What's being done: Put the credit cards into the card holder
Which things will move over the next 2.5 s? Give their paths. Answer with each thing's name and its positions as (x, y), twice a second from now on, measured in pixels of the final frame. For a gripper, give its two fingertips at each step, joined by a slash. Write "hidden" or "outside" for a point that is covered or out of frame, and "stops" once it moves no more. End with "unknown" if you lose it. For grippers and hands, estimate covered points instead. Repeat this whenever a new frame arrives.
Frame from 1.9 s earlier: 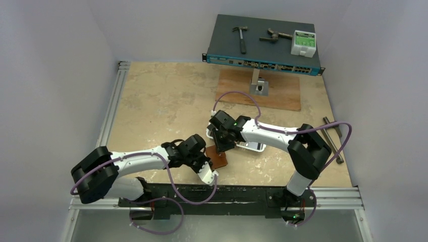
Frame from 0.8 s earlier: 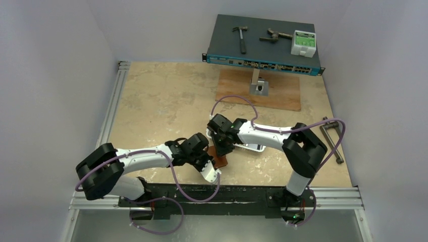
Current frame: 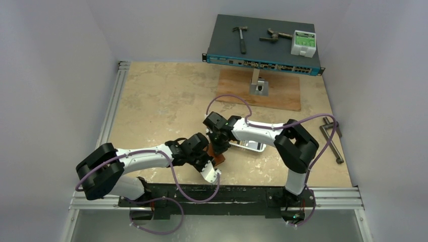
robot's left gripper: (210, 160)/(209, 162) (206, 152)/(204, 156) (184, 142)/(185, 150) (150, 127)/(163, 135) (145, 129)/(161, 132) (146, 115)/(162, 119)
robot's right gripper: (216, 155)/(217, 155) (215, 156)/(216, 155) (206, 160)/(220, 155) (232, 107)/(252, 109) (283, 113)/(302, 122) (283, 104)/(302, 112)

